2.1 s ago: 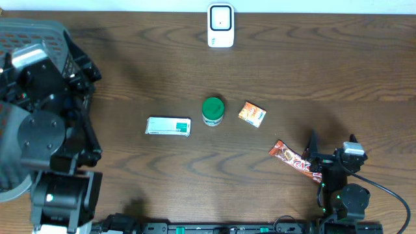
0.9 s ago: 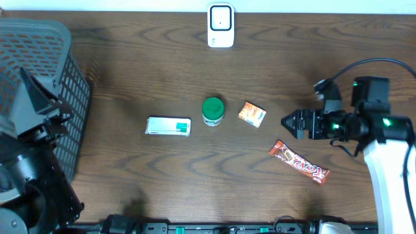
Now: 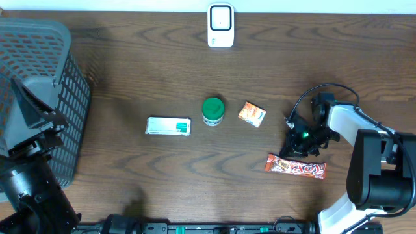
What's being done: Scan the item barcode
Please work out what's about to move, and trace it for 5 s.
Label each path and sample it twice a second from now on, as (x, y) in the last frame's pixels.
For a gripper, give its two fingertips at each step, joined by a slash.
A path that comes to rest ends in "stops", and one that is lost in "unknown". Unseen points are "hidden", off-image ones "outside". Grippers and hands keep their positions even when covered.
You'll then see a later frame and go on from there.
red candy bar: (296, 167) (296, 168) (296, 168) (298, 165) (302, 162) (302, 161) (303, 159) (301, 156) (285, 144) (245, 126) (221, 132)
left gripper: (0, 118)/(12, 79) (0, 118)/(12, 79) (0, 118)/(12, 79) (0, 118)/(12, 79) (0, 119)/(12, 79) (0, 120)/(11, 80) (0, 121)/(9, 81) (0, 125)/(5, 86) stops
right gripper: (281, 155)/(286, 148) (278, 146)/(282, 140) (277, 169)/(283, 153) (275, 166)/(285, 152) (273, 152)/(286, 144) (276, 155)/(287, 145) (278, 158)/(289, 146) (288, 155)/(298, 148) (277, 142)/(283, 139) (247, 124)/(249, 117) (236, 124)/(242, 110)

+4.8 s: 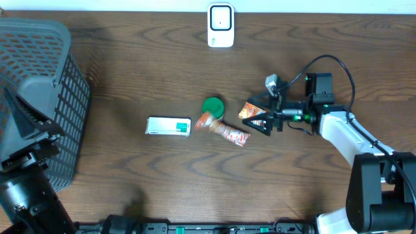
red candy bar: (222, 129) (218, 137) (218, 137) (218, 137) (219, 138) (218, 140) (220, 142) (248, 136) (275, 130) (276, 139) (272, 139)
right gripper: (243, 122)/(248, 101) (226, 128)/(231, 124) (235, 133)/(239, 128) (223, 134)/(229, 131) (227, 138)/(231, 135) (230, 146)/(234, 142) (237, 153)/(240, 148) (260, 152)/(264, 144) (264, 152)/(271, 140) (245, 155)/(258, 145) (245, 150)/(261, 142)

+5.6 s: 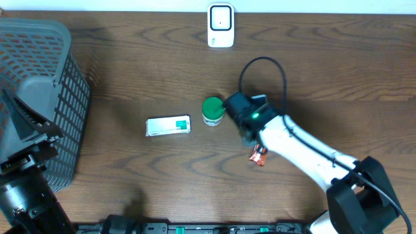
red candy bar: (268, 140) (267, 141) (266, 141) (266, 141) (265, 142) (263, 145) (260, 148) stops
left gripper: (0, 128)/(3, 89) (0, 128)/(3, 89) (0, 128)/(3, 89) (0, 128)/(3, 89) (0, 131)/(2, 92) (0, 143)/(1, 104) (0, 156)/(0, 117) stops
right gripper: (245, 144)/(263, 138) (248, 150)/(267, 145) (246, 151)/(266, 145) (248, 150)/(269, 144) (252, 161)/(272, 157) (251, 158)/(270, 154) (250, 154)/(268, 151) (249, 156)/(272, 154) (256, 140)/(266, 128) (258, 144)/(263, 135) (254, 144)/(259, 138)

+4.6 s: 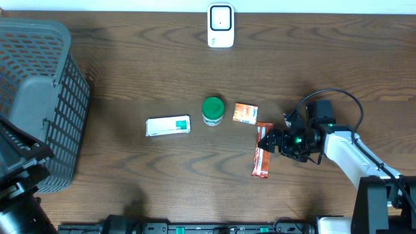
red candy bar: (263, 150) (262, 150) (259, 142) (254, 131) (254, 134) (251, 108) (246, 29) (225, 23) hidden hidden (212, 9)
right gripper: (258, 146)/(263, 138) (253, 144)/(258, 138) (252, 139)/(257, 135) (254, 133)/(257, 131) (254, 135)/(257, 133) (251, 111)/(254, 109) (244, 34)/(246, 31) (224, 25)/(226, 22) (207, 16)/(212, 12) (198, 3)/(205, 1) (207, 14)/(212, 10)

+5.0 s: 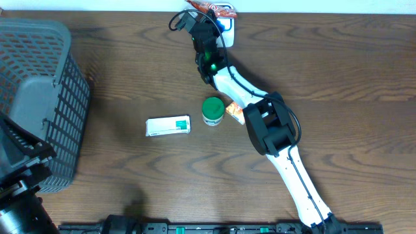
red candy bar: (212, 9) (218, 22) hidden hidden hidden hidden (411, 162) stops
small orange box: (239, 110) (239, 110) (239, 110) (239, 110) (239, 110) (239, 110) (239, 110) (239, 111) (238, 112) (246, 120) (249, 103)
right gripper: (207, 14)/(212, 10) (207, 22)/(213, 19) outside outside outside outside (231, 85)/(263, 105) (229, 92)/(258, 110) (225, 104)/(250, 117) (231, 113)/(256, 124) (236, 98)/(263, 109)

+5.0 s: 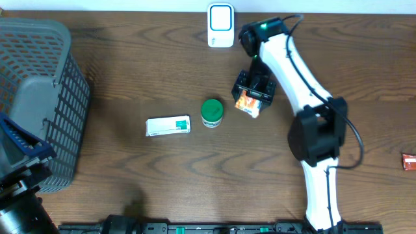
small orange box: (249, 103) (249, 95) (237, 122) (240, 125) (239, 127) (243, 131) (245, 130) (240, 118) (231, 101) hidden (207, 57)
right gripper: (236, 98)/(263, 109) (237, 91)/(265, 102) (228, 97)/(260, 108) (229, 100)/(267, 116) (224, 117)/(255, 138) (229, 123)/(256, 139) (231, 123)/(257, 136) (226, 112)/(255, 122) (219, 94)/(244, 99) (210, 60)/(230, 62) (206, 43)/(227, 42)

